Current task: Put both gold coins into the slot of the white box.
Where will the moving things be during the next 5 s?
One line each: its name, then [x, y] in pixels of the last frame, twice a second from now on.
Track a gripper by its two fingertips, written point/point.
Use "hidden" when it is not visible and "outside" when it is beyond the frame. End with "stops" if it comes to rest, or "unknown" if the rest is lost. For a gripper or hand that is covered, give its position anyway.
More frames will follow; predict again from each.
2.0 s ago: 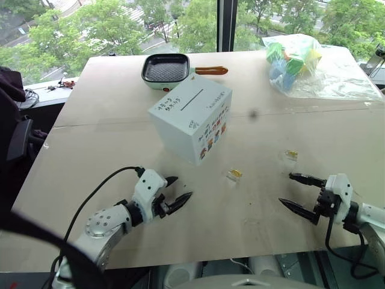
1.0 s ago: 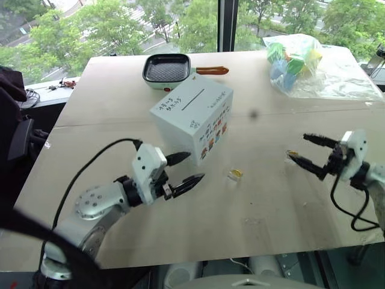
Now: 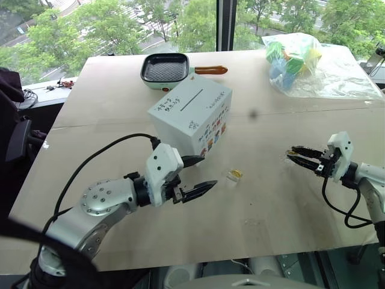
gold coin: [292, 154] [291, 153] [255, 121] [235, 119] [228, 120] [227, 121] [225, 122] [202, 110] [183, 89] [184, 99] [180, 102]
left gripper: [205, 158]/[218, 181] [206, 155]/[220, 176] [217, 120]/[229, 122] [221, 116]/[229, 116] [222, 111]/[224, 112] [221, 113]/[224, 114] [222, 113]/[224, 114] [198, 101]/[200, 102] [185, 80]/[187, 82] [186, 91]/[188, 93] [182, 95]/[183, 98]
right gripper: [292, 148]/[286, 155] [289, 147]/[288, 149] [257, 114]/[255, 116] [237, 111]/[235, 113] [230, 111]/[228, 114] [229, 112]/[227, 114] [226, 110]/[224, 113] [252, 116]/[247, 122] [255, 98]/[247, 120] stops

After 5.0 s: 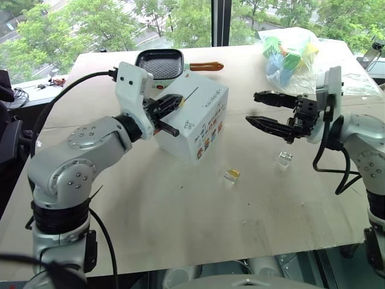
gold coin: [235, 173] [235, 173] [235, 173] [235, 173] [235, 173] [230, 166] [225, 139] [219, 123] [212, 107] [209, 101] [192, 93]
left gripper: [182, 95]/[183, 98] [175, 92]/[184, 98] [169, 90]/[185, 99] [165, 73]/[187, 82] [171, 161]/[182, 185] [183, 167]/[195, 190] [190, 139]/[204, 154] [197, 122]/[207, 131] [204, 105]/[209, 109] [205, 97]/[208, 98] [186, 88]/[188, 90]
right gripper: [254, 96]/[245, 117] [253, 99]/[245, 120] [253, 101]/[244, 122] [253, 102]/[245, 123] [235, 158]/[229, 177] [226, 160]/[224, 166] [223, 131]/[221, 134] [217, 112]/[215, 116] [211, 94]/[209, 98] [208, 86]/[206, 90] [226, 92]/[220, 97]

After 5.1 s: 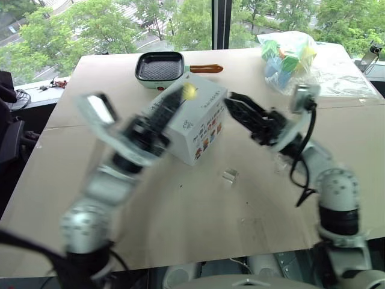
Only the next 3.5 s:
gold coin: [188, 92] [170, 93] [173, 102] [178, 102] [181, 102] hidden hidden hidden
left gripper: [182, 86]/[183, 88] [168, 88]/[170, 90] [173, 96]/[175, 99] [179, 96]/[181, 98] [184, 96]/[185, 98] [187, 95]/[189, 97] [181, 118]/[186, 123] [170, 157]/[181, 167]
right gripper: [231, 93]/[224, 99] [245, 105]/[236, 127] [240, 105]/[231, 128] [239, 104]/[230, 127] [240, 104]/[230, 126] [242, 105]/[231, 126] [250, 121]/[241, 141] [264, 148]/[256, 166]

